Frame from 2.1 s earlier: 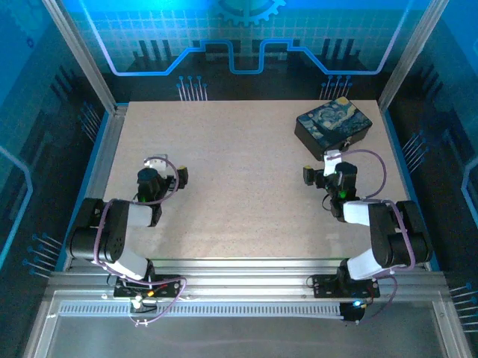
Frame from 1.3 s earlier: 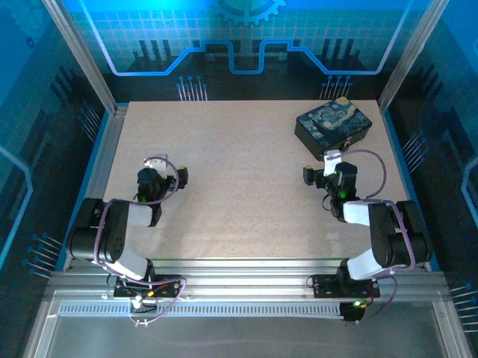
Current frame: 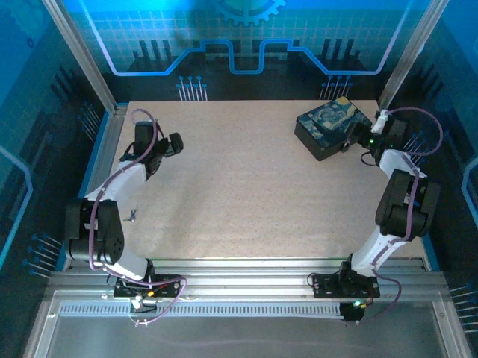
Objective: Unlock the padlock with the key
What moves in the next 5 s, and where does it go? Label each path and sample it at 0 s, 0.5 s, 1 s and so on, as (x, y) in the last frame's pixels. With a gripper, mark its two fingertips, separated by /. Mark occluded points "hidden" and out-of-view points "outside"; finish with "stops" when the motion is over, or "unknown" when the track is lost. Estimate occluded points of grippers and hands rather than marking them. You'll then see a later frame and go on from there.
Starry Night patterned tin box: (333, 128) (333, 128) (324, 128) (294, 130) (257, 140) (235, 151) (231, 153) stops
small metal padlock: (345, 147) (345, 147) (337, 145) (312, 144) (279, 151) (260, 160) (257, 161) (257, 161) hidden hidden hidden
small silver keys on a ring: (131, 217) (131, 217) (131, 217) (131, 217) (131, 217) (131, 217) hidden hidden hidden hidden (150, 203)
robot's left gripper: (153, 147)/(175, 140) (170, 154)/(193, 149) (170, 154)/(193, 149) (169, 153)/(193, 148) (160, 169)/(183, 159) (147, 179)/(165, 163) (135, 216)/(148, 199) (128, 226)/(136, 211) (131, 221)/(137, 213) (141, 208)/(143, 205) (153, 193)/(159, 189)
robot's right gripper: (350, 128)/(368, 136) (348, 125)/(362, 136) (343, 124)/(354, 132) (310, 125)/(320, 130) (272, 133)/(283, 136) (248, 144)/(260, 147) (253, 135)/(266, 135) (242, 151)/(255, 150) (242, 155)/(254, 154) (243, 159)/(255, 158) (252, 169)/(265, 168)

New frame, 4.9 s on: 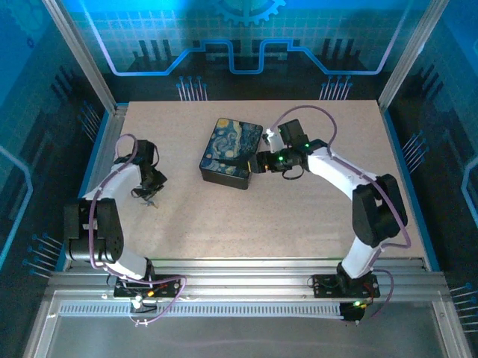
small silver keys on a ring: (150, 203) (151, 203) (153, 203) (154, 203) (156, 203) (160, 200) hidden hidden (273, 208) stops
robot's left gripper: (155, 191)/(156, 190) (145, 205)/(152, 199) (150, 204)/(156, 200) (151, 203)/(155, 199) (150, 202)/(154, 199) (154, 200)/(155, 200) (196, 193)/(196, 193) (266, 198)/(266, 198) (268, 202)/(276, 202) (234, 196)/(241, 194) (230, 196)/(237, 194)
robot's right gripper: (251, 167)/(264, 166) (252, 172)/(265, 171) (252, 173)/(265, 172) (252, 173)/(264, 172) (252, 172)/(264, 172) (252, 174)/(264, 173) (269, 167)/(281, 168) (299, 180)/(310, 184) (298, 185)/(308, 189) (275, 199)/(285, 201) (272, 208)/(280, 210)

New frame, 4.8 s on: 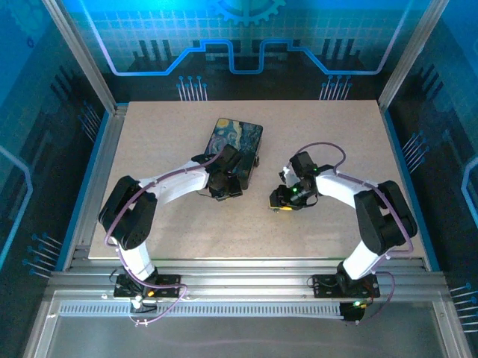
small silver keys on a ring: (273, 208) (273, 208) (272, 208) (268, 207) (267, 206) (267, 204) (267, 202) stops
robot's left gripper: (230, 196)/(237, 194) (229, 195)/(236, 194) (227, 197)/(234, 195) (234, 197)/(241, 196) (249, 197)/(255, 195) (257, 197)/(262, 195) (260, 199)/(265, 197) (261, 199)/(266, 197) (262, 199)/(267, 197) (264, 199)/(268, 197) (267, 197)/(267, 197)
robot's right gripper: (271, 206)/(280, 207) (274, 209)/(280, 210) (276, 209)/(279, 210) (273, 208)/(273, 208) (273, 205)/(273, 205) (271, 204)/(272, 204) (271, 203)/(271, 203) (271, 202)/(271, 202) (272, 197)/(272, 197) stops

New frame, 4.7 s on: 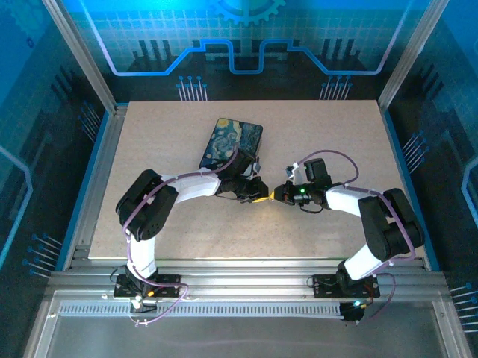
Starry Night patterned tin box: (231, 153) (231, 153) (231, 153) (231, 153) (231, 153) (231, 153) (231, 153) (231, 153) (231, 153) (231, 153) (219, 148)
small silver keys on a ring: (270, 198) (269, 200) (268, 201) (268, 195) (265, 191) (264, 190) (265, 187) (273, 186) (278, 185) (289, 184) (294, 184)
robot's left gripper: (265, 199)/(268, 198) (265, 198)/(265, 197) (265, 201)/(265, 201) (263, 192)/(263, 192) (262, 189)/(263, 189) (262, 187)/(262, 187) (260, 184)/(263, 183) (255, 174)/(264, 171) (235, 168)/(248, 166) (261, 169)/(275, 169) (245, 174)/(260, 173)
robot's right gripper: (272, 196)/(272, 196) (275, 194)/(279, 196) (278, 184)/(281, 185) (269, 187)/(271, 187) (266, 189)/(267, 189) (265, 187)/(266, 187) (267, 184)/(267, 184) (273, 183)/(273, 183) (281, 183)/(281, 183) (294, 180)/(294, 180) (297, 185)/(297, 185)

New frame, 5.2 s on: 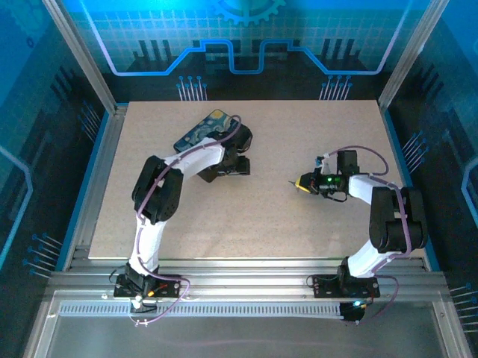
Starry Night patterned tin box: (211, 145) (208, 142) (205, 138) (204, 136) (204, 136) (209, 138) (218, 139) (229, 140) stops
small metal padlock: hidden hidden hidden hidden hidden hidden (230, 160) (239, 159) (244, 158) stops
small silver keys on a ring: (294, 184) (292, 184) (290, 184) (289, 184) (288, 184) (283, 184) (276, 183) (269, 174) (264, 166) (258, 163) (257, 162)
robot's left gripper: (229, 174)/(244, 173) (207, 167)/(222, 166) (212, 163)/(228, 160) (211, 162)/(224, 157) (212, 161)/(222, 157) (215, 158)/(221, 157) (224, 164)/(230, 162) (241, 162)/(245, 158) (245, 163)/(248, 157) (243, 157)/(245, 151) (243, 157)/(245, 151)
robot's right gripper: (296, 183)/(297, 184) (296, 183)/(297, 184) (292, 183)/(293, 183) (291, 183)/(292, 183) (290, 183)/(291, 184) (287, 185)/(287, 185) (280, 183)/(280, 183) (272, 173)/(272, 174) (267, 162)/(268, 162) (262, 162)/(263, 162) (261, 161)/(261, 161)

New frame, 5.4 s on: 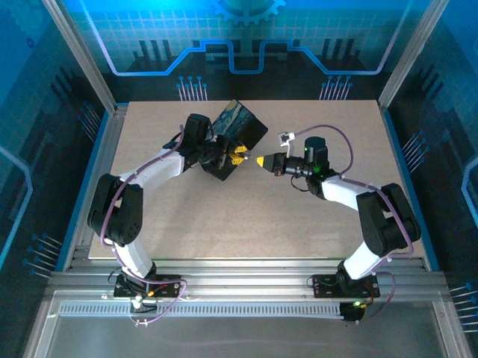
Starry Night patterned tin box: (232, 140) (232, 140) (232, 141) (231, 143) (231, 144) (231, 144) (231, 144) (231, 144) (230, 145) (230, 151) (230, 154)
small silver keys on a ring: (255, 160) (253, 159) (252, 159) (253, 166) (253, 166) (252, 163) (250, 162) (249, 161) stops
robot's left gripper: (243, 157)/(245, 151) (243, 156)/(244, 150) (242, 158)/(243, 153) (240, 160)/(242, 155) (239, 161)/(242, 156) (239, 161)/(242, 155) (239, 160)/(241, 154) (239, 160)/(241, 154) (238, 159)/(240, 153) (236, 161)/(239, 155) (235, 163)/(237, 158)

